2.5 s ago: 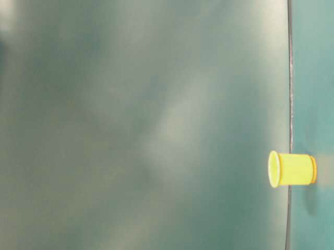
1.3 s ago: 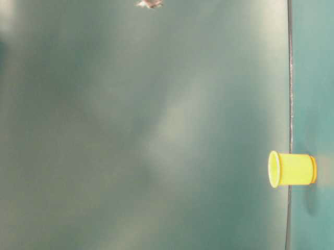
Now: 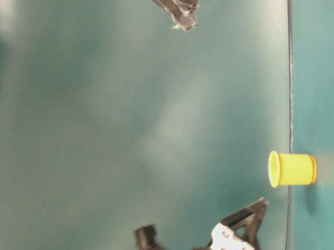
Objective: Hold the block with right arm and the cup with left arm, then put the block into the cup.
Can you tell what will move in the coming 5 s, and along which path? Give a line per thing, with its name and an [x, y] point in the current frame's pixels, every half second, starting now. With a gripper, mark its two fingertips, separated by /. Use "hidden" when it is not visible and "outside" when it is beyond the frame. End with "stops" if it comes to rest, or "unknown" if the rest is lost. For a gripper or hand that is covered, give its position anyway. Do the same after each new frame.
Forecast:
yellow plastic cup: [292, 169] [292, 169] [291, 167] [291, 166] [292, 166] [286, 157] [297, 171] [294, 175] [293, 174] [286, 166] [296, 135]
orange block: hidden hidden hidden hidden hidden hidden hidden hidden hidden [283, 102] [205, 97]
left gripper: [188, 28]/[193, 9] [188, 27]/[193, 7] [189, 27]/[194, 6] [196, 29]/[202, 7] [203, 31]/[211, 8] [278, 60]/[296, 43] [331, 86]/[332, 74] [333, 92]/[333, 85] [333, 95]/[333, 94] [285, 96]/[292, 96] [202, 96]/[209, 94]
right gripper: [266, 201]/[259, 205] [290, 186]/[282, 187] [304, 173]/[295, 176] [306, 163]/[298, 166] [308, 153]/[302, 157] [309, 146]/[300, 149] [328, 162]/[311, 164] [326, 167]/[308, 169] [326, 166]/[308, 168] [317, 157]/[300, 160] [329, 126]/[312, 131]

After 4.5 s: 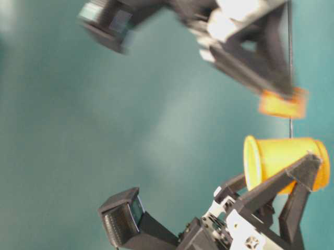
yellow plastic cup: [285, 166] [297, 134] [287, 110] [288, 110] [288, 111] stops
orange block: [283, 102] [202, 96] [203, 102] [195, 107] [224, 104] hidden hidden hidden hidden hidden hidden
left gripper: [283, 96]/[290, 96] [199, 96]/[206, 94] [201, 101]/[208, 99] [192, 107]/[199, 106] [191, 111]/[199, 106] stops
right gripper: [317, 157]/[300, 160] [330, 125]/[312, 130] [318, 97]/[301, 105] [319, 96]/[302, 105] [320, 97]/[303, 105] [321, 97]/[304, 106] stops

